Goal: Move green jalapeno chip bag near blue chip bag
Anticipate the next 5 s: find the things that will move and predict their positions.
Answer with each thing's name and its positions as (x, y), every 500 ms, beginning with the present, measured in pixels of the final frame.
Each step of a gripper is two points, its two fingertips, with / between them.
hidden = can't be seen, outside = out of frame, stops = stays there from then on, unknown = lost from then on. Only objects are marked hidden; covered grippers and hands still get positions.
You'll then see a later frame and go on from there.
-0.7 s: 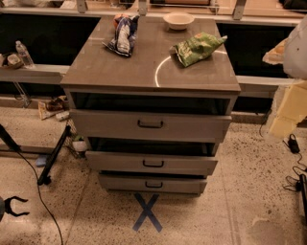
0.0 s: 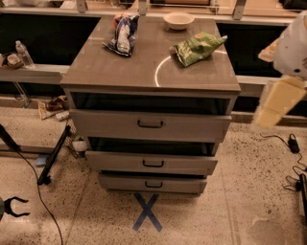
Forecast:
green jalapeno chip bag: (197, 49) (197, 49) (197, 49) (197, 49) (197, 49) (197, 49) (197, 49) (197, 49) (195, 49) (191, 47) (183, 43)
robot gripper: (258, 128)/(260, 56) (234, 100)/(253, 44) (223, 83)/(250, 34) (218, 73)/(249, 28) (213, 66)/(247, 29) (207, 52)/(240, 24) (200, 47)/(232, 23) (193, 47)/(223, 25) (191, 47)/(211, 32) (193, 47)/(200, 40) (188, 43)/(192, 39)

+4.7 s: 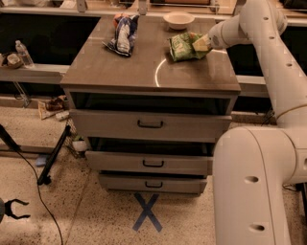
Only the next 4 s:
green jalapeno chip bag: (189, 46) (180, 41) (171, 36) (161, 34) (152, 36) (151, 46) (151, 49) stops
robot gripper: (194, 46)/(198, 42) (186, 41)/(189, 37) (177, 36)/(180, 32) (168, 33)/(171, 30) (157, 35)/(160, 32) (146, 36)/(163, 21) (158, 38)/(182, 18) (180, 40)/(208, 18) (203, 42)/(234, 18)

